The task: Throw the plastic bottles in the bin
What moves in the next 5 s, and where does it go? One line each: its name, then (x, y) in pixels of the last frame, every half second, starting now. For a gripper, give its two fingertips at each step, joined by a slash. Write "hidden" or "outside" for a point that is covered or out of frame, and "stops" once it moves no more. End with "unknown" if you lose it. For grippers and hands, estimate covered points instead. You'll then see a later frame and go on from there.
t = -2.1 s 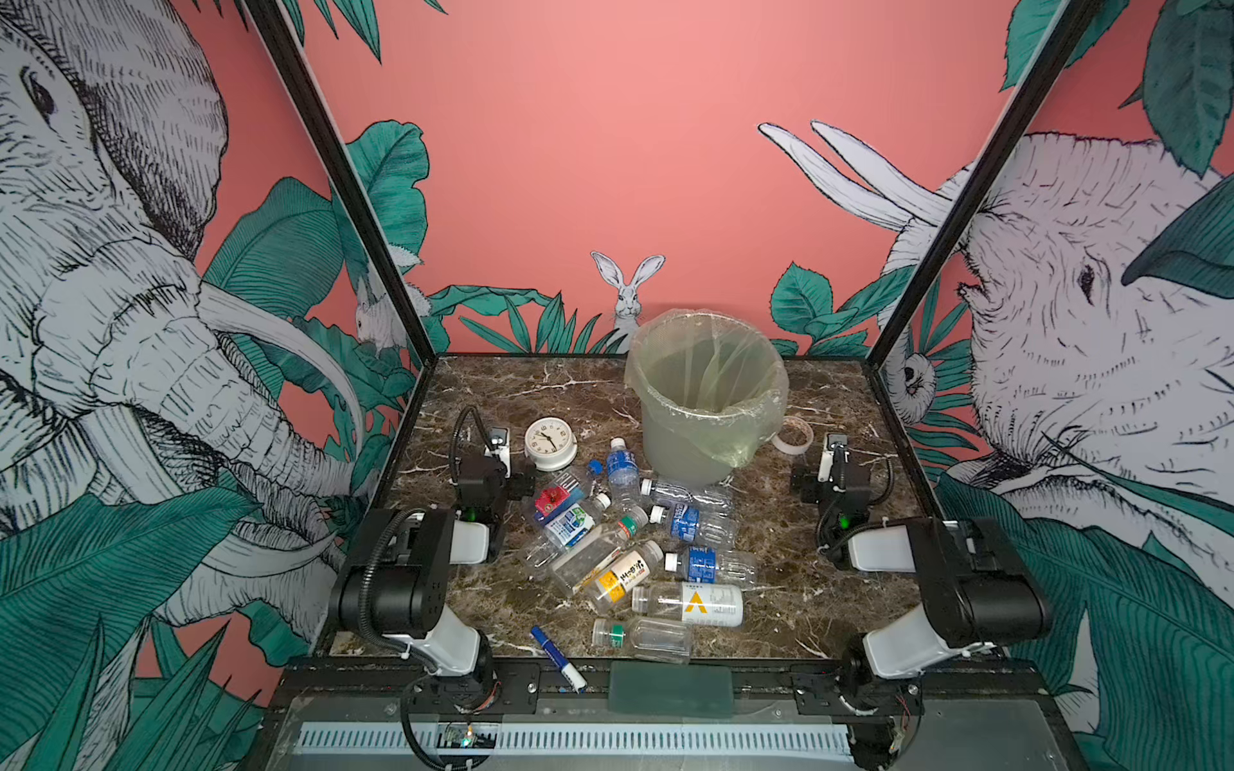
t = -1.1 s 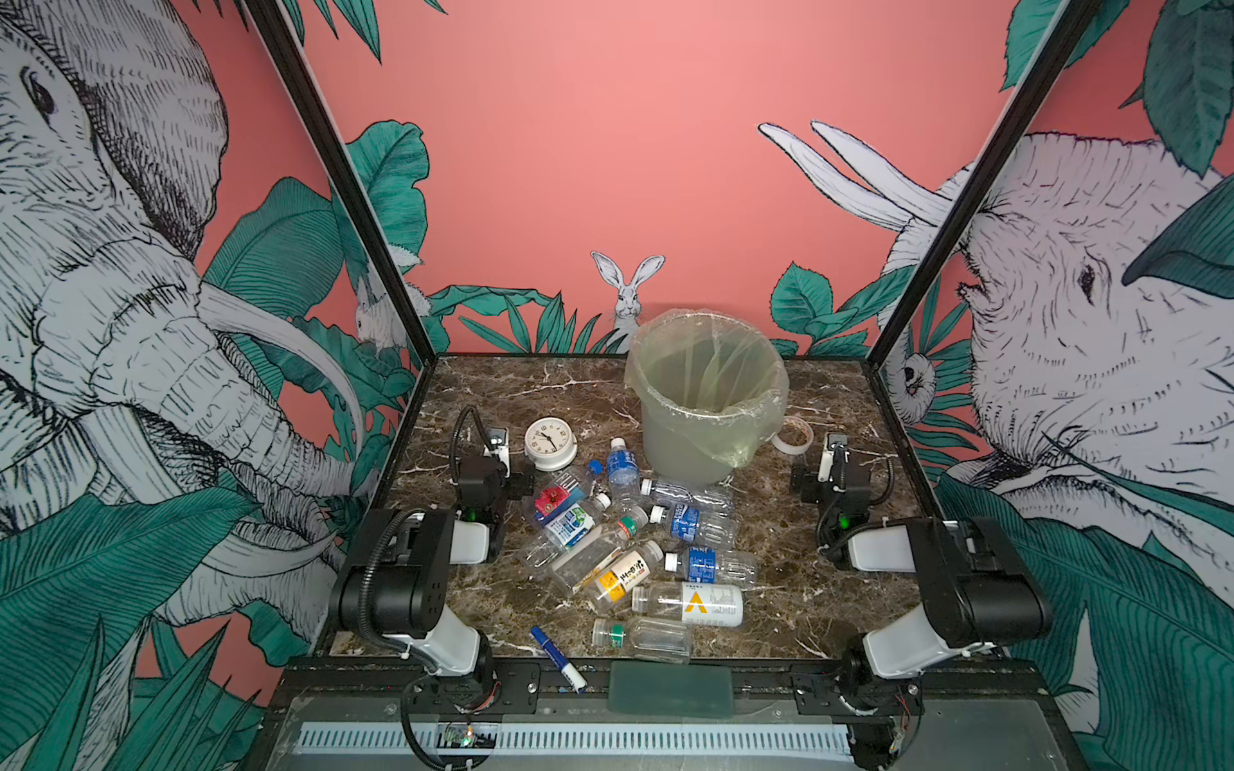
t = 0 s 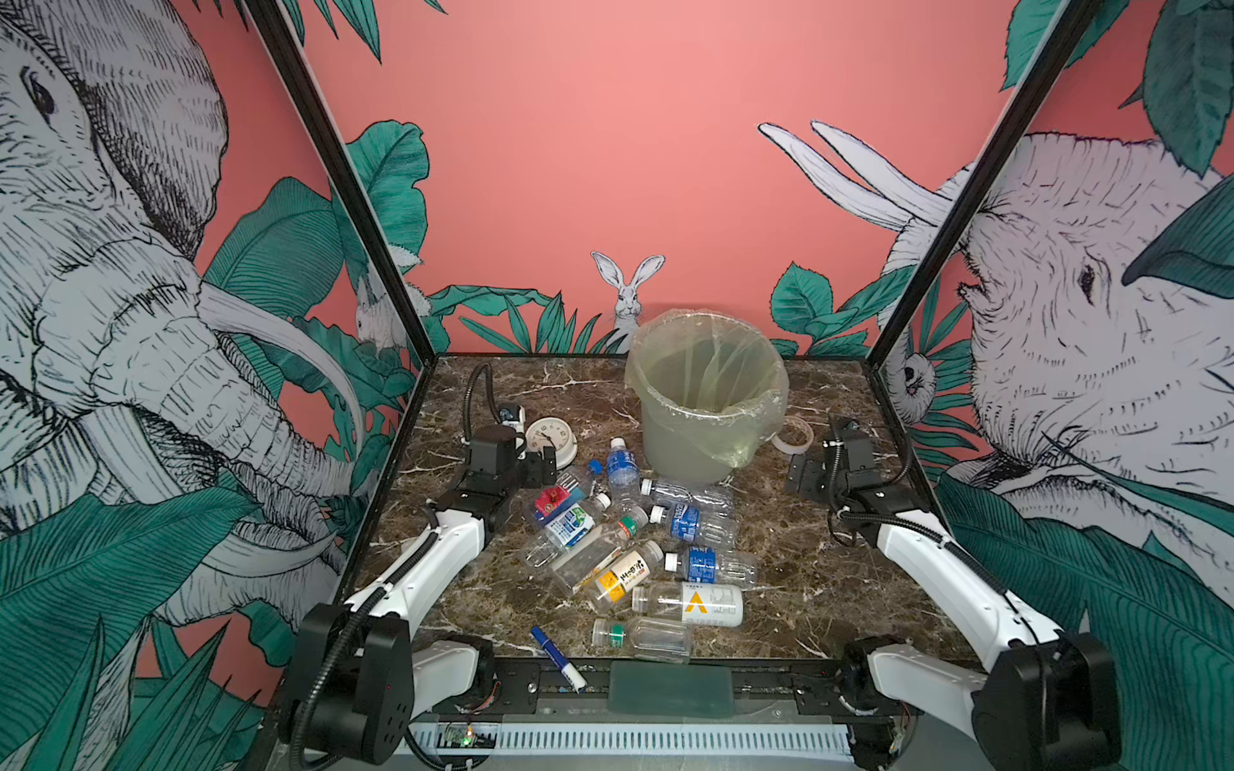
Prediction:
blue-capped bottle with red and blue label: (565, 492) (565, 492) (564, 491) (562, 488) (559, 486) (554, 481) (548, 470) (582, 372) (686, 378) hidden hidden
left gripper: (542, 455)/(557, 468) (553, 472)/(577, 490) (555, 477)/(579, 496) (553, 481)/(577, 496) (551, 484)/(575, 497) (547, 487)/(569, 499) (534, 492)/(559, 499) (566, 391)/(597, 397) (634, 321)/(664, 324) (623, 357)/(649, 361) (591, 406)/(612, 412)
right gripper: (789, 476)/(804, 461) (779, 488)/(792, 472) (777, 492)/(790, 477) (776, 494)/(789, 478) (775, 495)/(789, 480) (775, 495)/(788, 480) (773, 495)/(787, 480) (770, 493)/(784, 478) (775, 481)/(789, 466) (748, 512)/(762, 493) (712, 555)/(725, 532)

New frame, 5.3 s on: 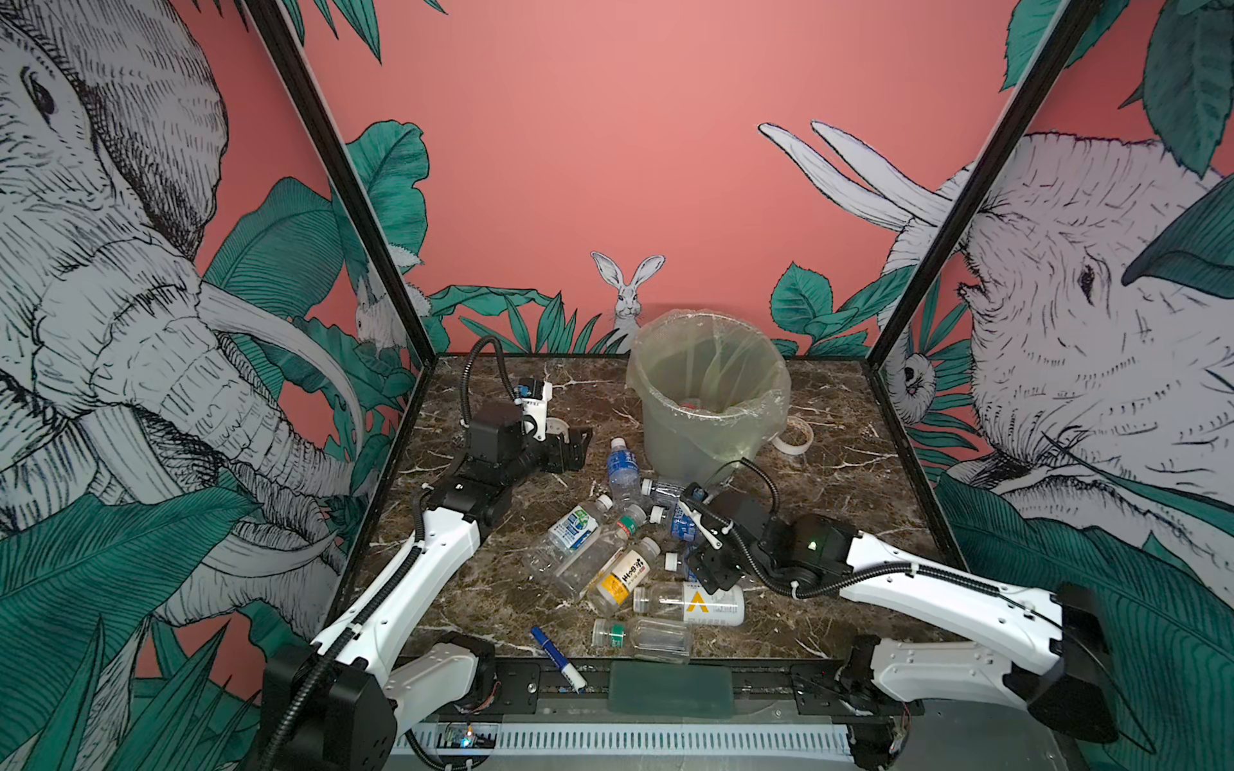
white-label bottle with yellow logo: (690, 603) (690, 603) (690, 603) (690, 603) (689, 603) (687, 600) (688, 596) (702, 562) (760, 516) (777, 334) (711, 393)
left gripper: (571, 436)/(590, 443) (562, 473)/(582, 485) (560, 492)/(580, 506) stops
right gripper: (690, 580)/(704, 555) (690, 602)/(702, 577) (687, 613)/(698, 587) (683, 616)/(695, 589) (679, 615)/(691, 590) (674, 612)/(687, 588) (673, 608)/(690, 586) (702, 589)/(723, 571) (751, 547)/(783, 537) (752, 374)/(792, 369) (747, 353)/(775, 346)

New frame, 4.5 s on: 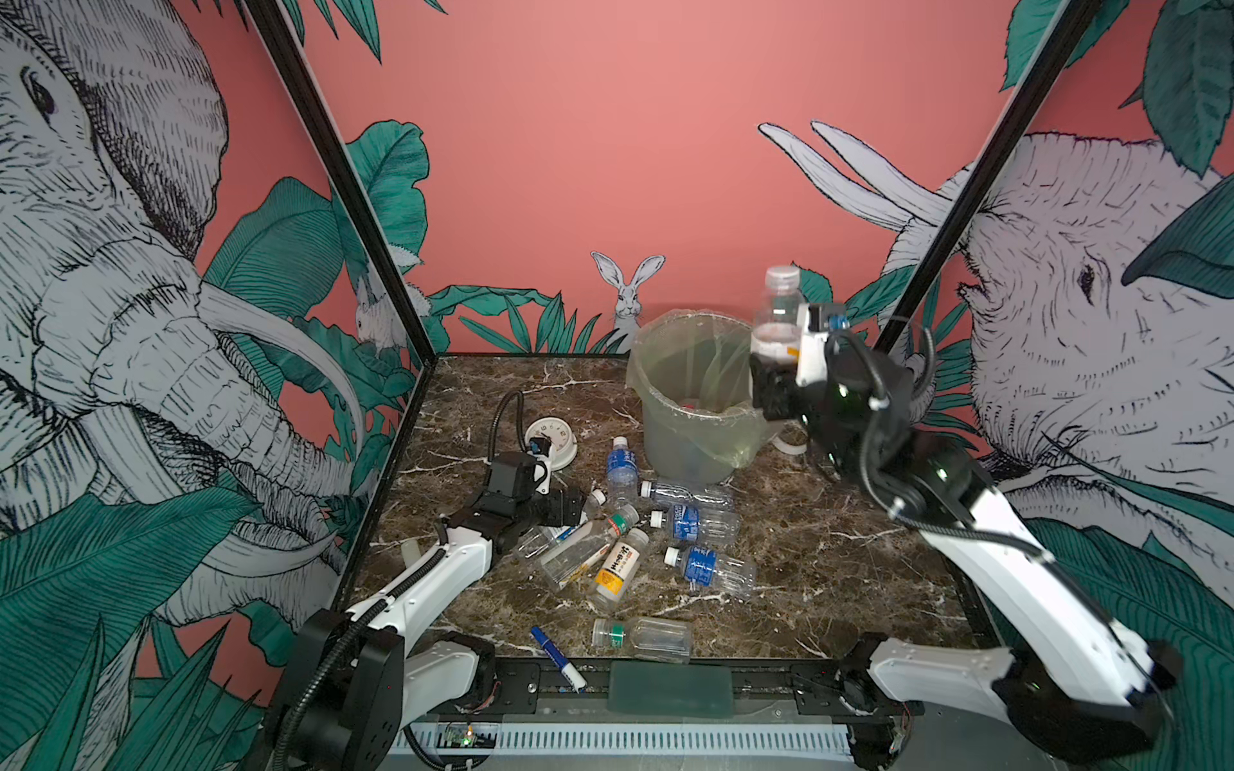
white-label bottle with yellow logo: (777, 333) (711, 393) (706, 402) stops
white-capped bottle with green and blue label: (559, 526) (559, 526) (559, 526) (556, 525) (552, 521) (548, 518) (546, 520) (546, 522) (546, 495) (557, 465) (652, 301)
left gripper: (565, 495)/(584, 509) (562, 499)/(581, 514) (560, 505)/(579, 524) (556, 510)/(575, 529) (553, 511)/(573, 529) (550, 511)/(573, 528) (544, 513)/(567, 528) (536, 513)/(561, 522) (534, 507)/(561, 515) (542, 480)/(575, 486) (642, 314)/(681, 316)
right gripper: (752, 374)/(792, 368) (747, 353)/(775, 346) (743, 418)/(762, 406) (745, 462)/(761, 447) (751, 489)/(766, 473) (752, 509)/(767, 492) stops

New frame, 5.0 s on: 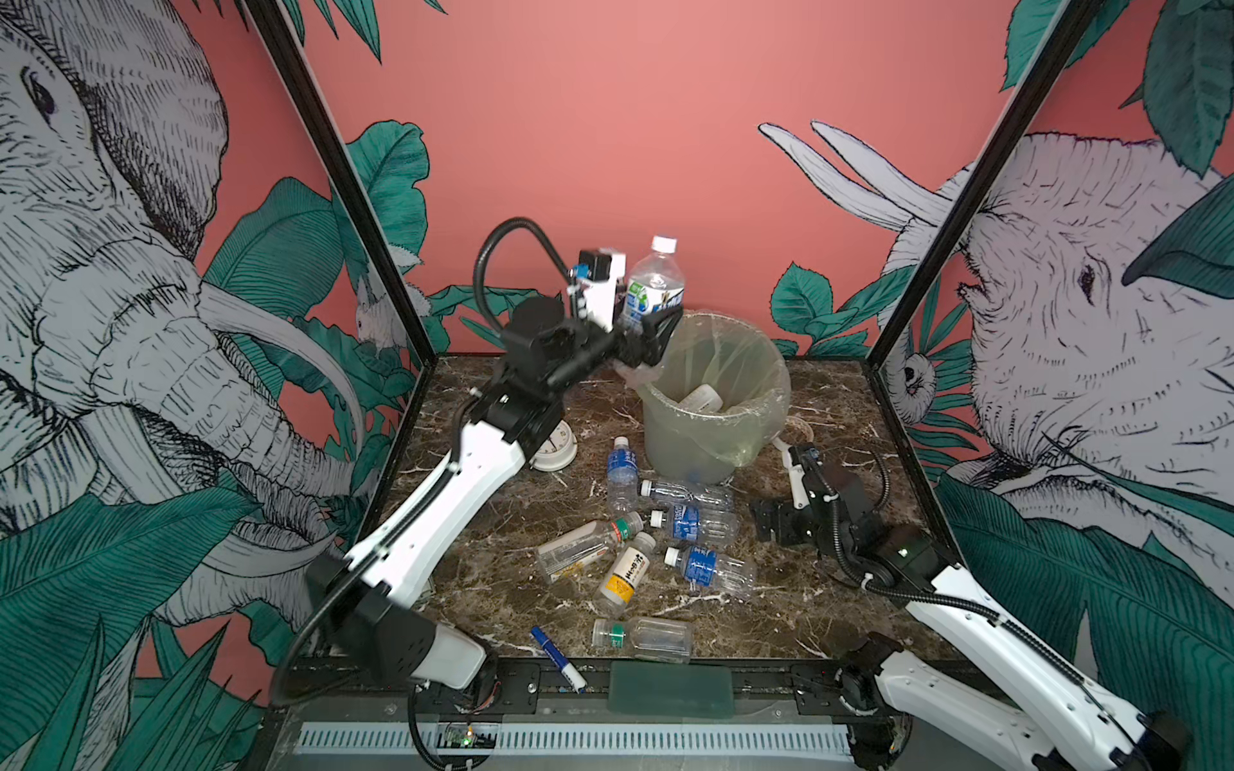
white-capped bottle with green and blue label: (652, 301) (690, 399) stops
left gripper: (642, 314)/(681, 316) (652, 318)/(683, 318) (612, 384)/(634, 385) (591, 448)/(611, 456) (588, 492)/(606, 507) (583, 521)/(602, 538) (584, 531)/(603, 550) (586, 537)/(605, 554) (586, 544)/(609, 562) (580, 552)/(606, 568) (571, 559)/(598, 574)
right gripper: (752, 518)/(767, 501) (750, 518)/(765, 501) (724, 538)/(738, 517) (721, 542)/(734, 520) stops

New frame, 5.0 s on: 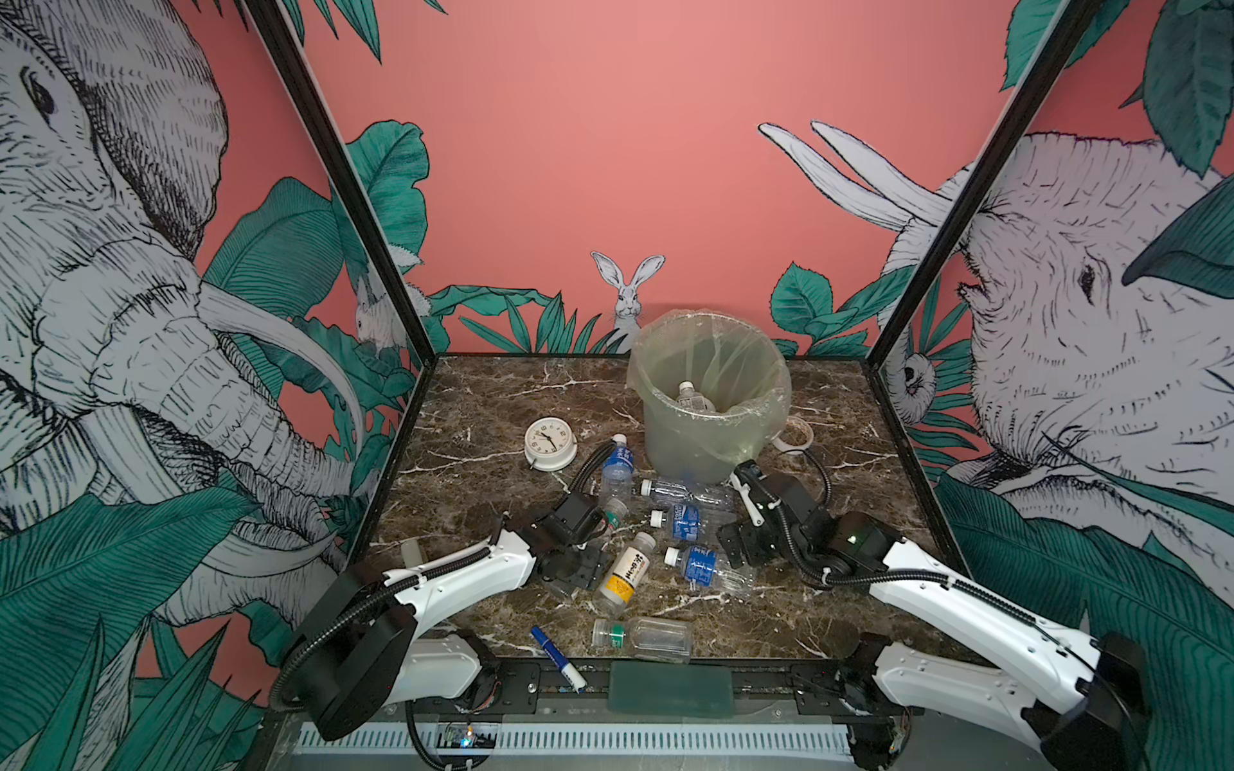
tall clear bottle with green neck band: (580, 547) (577, 543) (576, 532) (565, 498) (666, 345) (713, 350) (705, 400) hidden hidden hidden hidden
left gripper: (571, 559)/(598, 574) (565, 560)/(592, 574) (558, 557)/(588, 568) (546, 528)/(582, 535) (647, 380)/(684, 383) (659, 326)/(692, 323) (626, 383)/(648, 385) (609, 435)/(628, 443) (600, 472)/(619, 482) (602, 487)/(619, 501) (601, 492)/(618, 507)
right gripper: (721, 547)/(733, 526) (721, 547)/(733, 526) (721, 547)/(733, 526) (723, 547)/(734, 526) (723, 542)/(736, 521) (726, 540)/(739, 518) (724, 543)/(736, 521) (707, 573)/(718, 550) (683, 611)/(695, 586) (658, 647)/(670, 621) (645, 659)/(656, 632)

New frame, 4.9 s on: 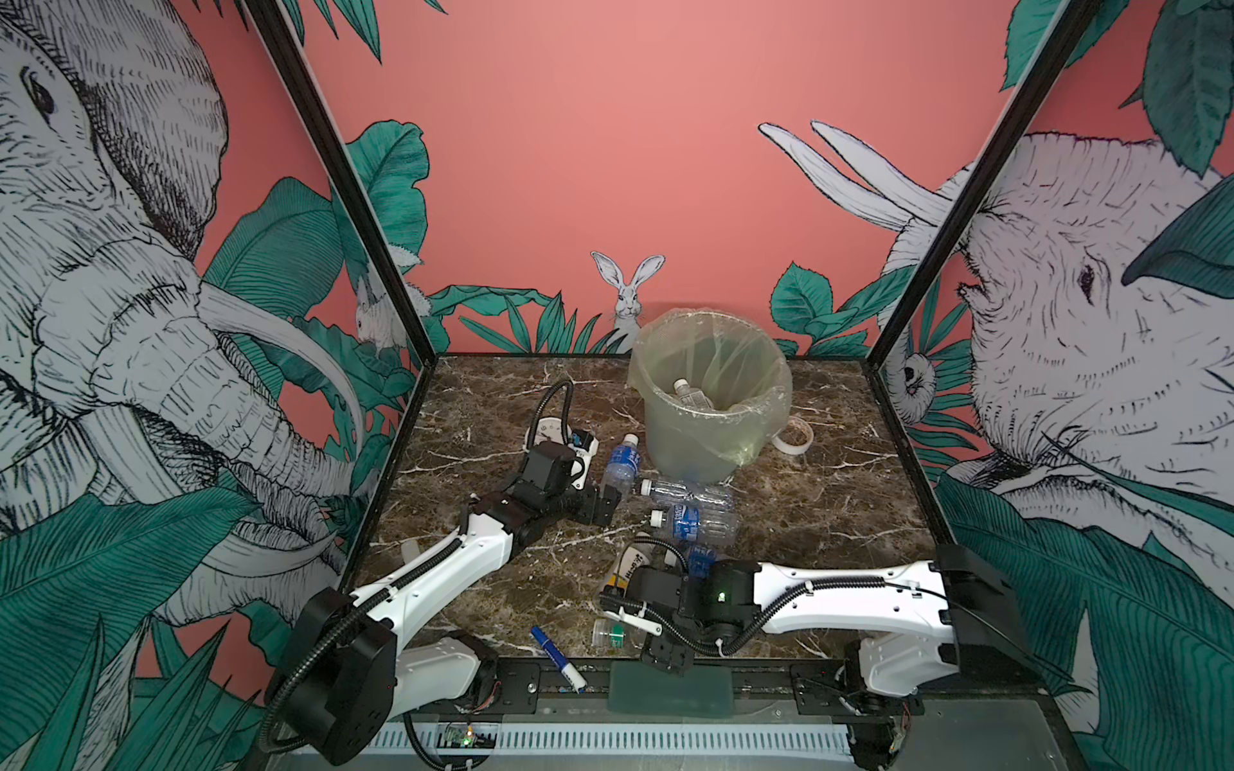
clear bottle with green neck band: (644, 638) (643, 638) (642, 635) (648, 623) (660, 606) (701, 566) (777, 515) (772, 342) (739, 350) (710, 399) (710, 399)
bottle with orange and white label: (627, 574) (627, 573) (624, 570) (617, 568) (606, 566) (584, 565) (555, 565) (545, 565) (559, 565) (576, 564) (578, 564)
left gripper: (602, 492)/(619, 507) (599, 494)/(616, 510) (597, 496)/(614, 512) (596, 497)/(613, 513) (596, 497)/(613, 513) (596, 497)/(613, 513) (596, 497)/(613, 513) (596, 499)/(613, 514) (585, 503)/(604, 519) (576, 512)/(595, 530) (580, 532)/(600, 550)
right gripper: (646, 659)/(657, 632) (640, 656)/(652, 629) (636, 652)/(649, 626) (643, 642)/(657, 617) (660, 627)/(675, 603) (706, 599)/(727, 579) (762, 544)/(796, 535) (741, 364)/(782, 362) (737, 358)/(768, 352) (740, 410)/(761, 398) (744, 471)/(761, 457)

